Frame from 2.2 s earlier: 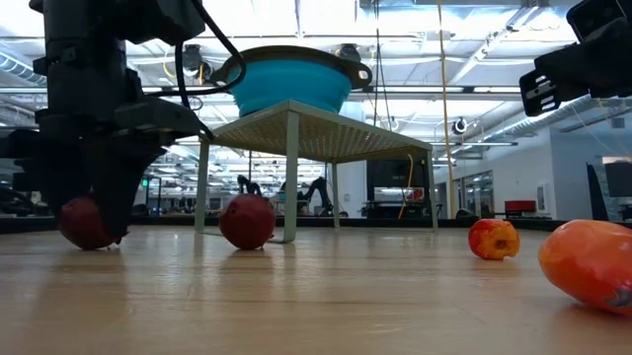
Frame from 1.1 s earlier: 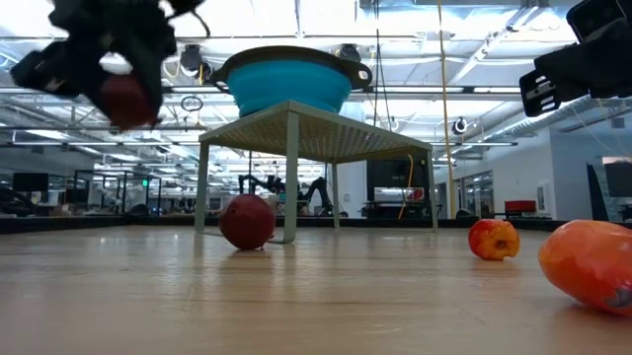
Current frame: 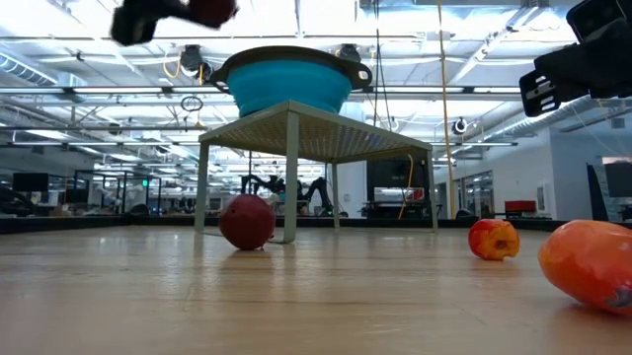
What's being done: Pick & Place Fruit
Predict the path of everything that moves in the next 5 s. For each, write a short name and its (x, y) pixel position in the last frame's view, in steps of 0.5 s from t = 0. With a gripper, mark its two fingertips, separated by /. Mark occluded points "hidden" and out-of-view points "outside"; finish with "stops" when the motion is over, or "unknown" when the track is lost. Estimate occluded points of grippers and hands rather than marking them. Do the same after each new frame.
dark red pomegranate: (211, 4) hidden hidden hidden hidden hidden (268, 0) (273, 31) hidden hidden hidden
robot's left gripper: (223, 18)/outside outside outside outside outside outside (273, 8)/outside (279, 38)/(292, 26) (268, 72)/(279, 65) (266, 91)/(277, 85) (263, 93)/(277, 85)

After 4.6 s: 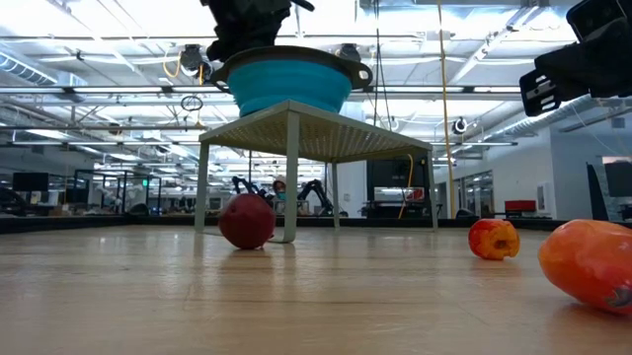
robot's left gripper: (266, 91)/(277, 85) (263, 93)/(278, 85) (264, 77)/(281, 66) (276, 33)/(294, 13) outside outside outside outside outside outside outside

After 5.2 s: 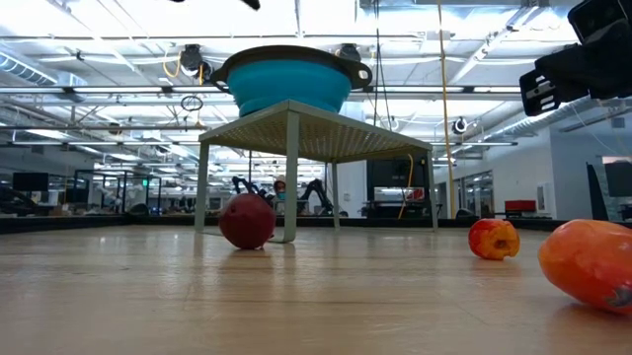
robot's left gripper: (259, 5)/outside (240, 59)/(260, 44) (238, 77)/(285, 48) (208, 118)/(280, 82) (215, 159)/(286, 128) (230, 160)/(296, 137) (240, 169)/(304, 152) (236, 206)/(298, 205) (236, 226)/(297, 232) (233, 229)/(294, 235) (237, 229)/(278, 234)

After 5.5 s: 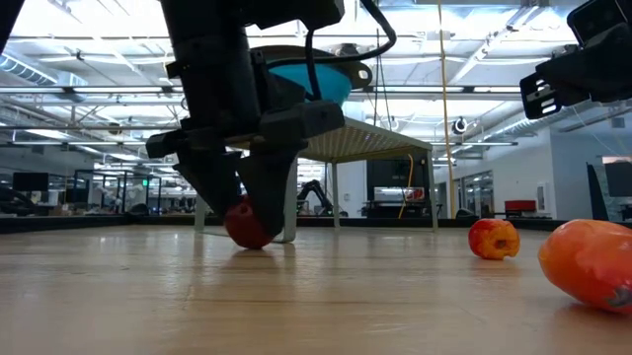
dark red pomegranate: (252, 221) (182, 179) (113, 138) (116, 89) hidden hidden hidden hidden hidden hidden (335, 20)
robot's left gripper: (238, 230)/(268, 234) (166, 194)/(190, 197) (79, 139)/(101, 141) (90, 140)/(89, 128) (276, 30)/outside outside outside outside outside outside (334, 49)/outside

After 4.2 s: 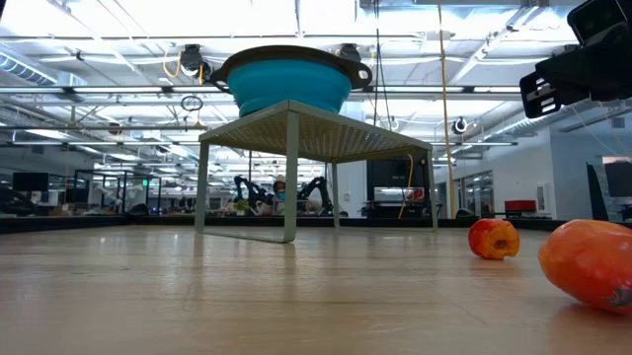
dark red pomegranate: hidden hidden (294, 32) (194, 61) (176, 0) hidden hidden hidden hidden hidden hidden
robot's left gripper: outside outside (278, 87)/(314, 38) (194, 82)/(218, 60) (176, 9)/outside outside outside outside outside outside outside

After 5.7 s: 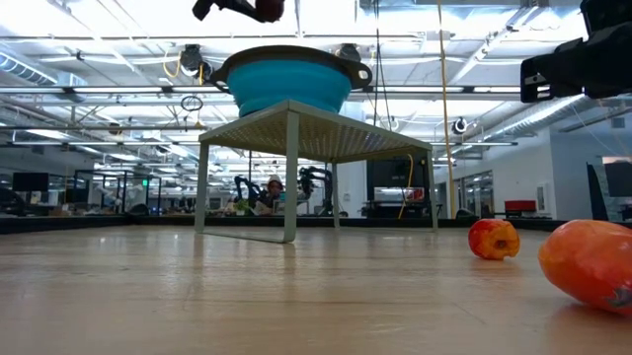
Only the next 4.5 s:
dark red pomegranate: (270, 7) (274, 3) (282, 16) (289, 30) hidden hidden hidden hidden hidden hidden
robot's left gripper: (267, 16)/outside (271, 11)/outside (289, 33)/(304, 16) (287, 39)/(302, 26) (285, 69)/(301, 62) (263, 82)/(278, 78) (263, 87)/(278, 83) (263, 87)/(277, 83) (266, 92)/(281, 88) (264, 92)/(284, 88)

